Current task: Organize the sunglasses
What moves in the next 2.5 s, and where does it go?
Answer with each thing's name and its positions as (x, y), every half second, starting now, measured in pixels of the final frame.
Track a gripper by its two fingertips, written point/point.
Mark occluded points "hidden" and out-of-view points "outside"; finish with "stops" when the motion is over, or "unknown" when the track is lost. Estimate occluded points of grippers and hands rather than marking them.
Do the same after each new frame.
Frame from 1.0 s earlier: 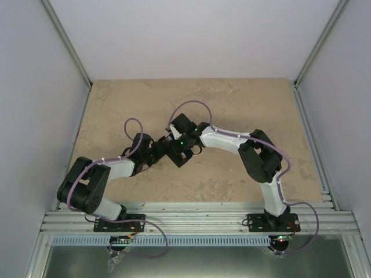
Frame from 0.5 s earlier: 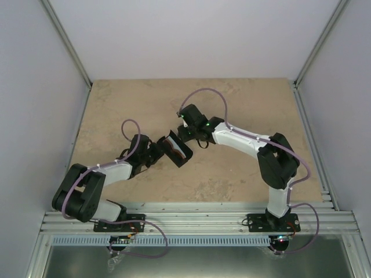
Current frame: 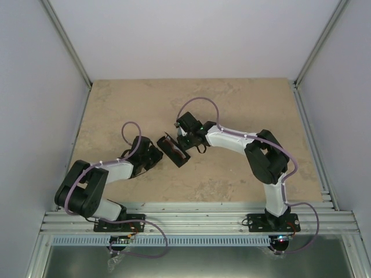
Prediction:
black sunglasses case: (173, 151) (174, 151) (174, 151) (182, 151) (187, 151) (188, 151)
robot's left gripper: (160, 155)/(162, 153) (163, 154)/(166, 151) (153, 147)/(157, 143) (144, 138)/(149, 133) (140, 137)/(147, 131) (132, 136)/(147, 126)
robot's right gripper: (180, 144)/(186, 141) (172, 154)/(181, 148) (173, 153)/(181, 147) (182, 153)/(187, 147) (192, 156)/(199, 145) (199, 138)/(213, 127)

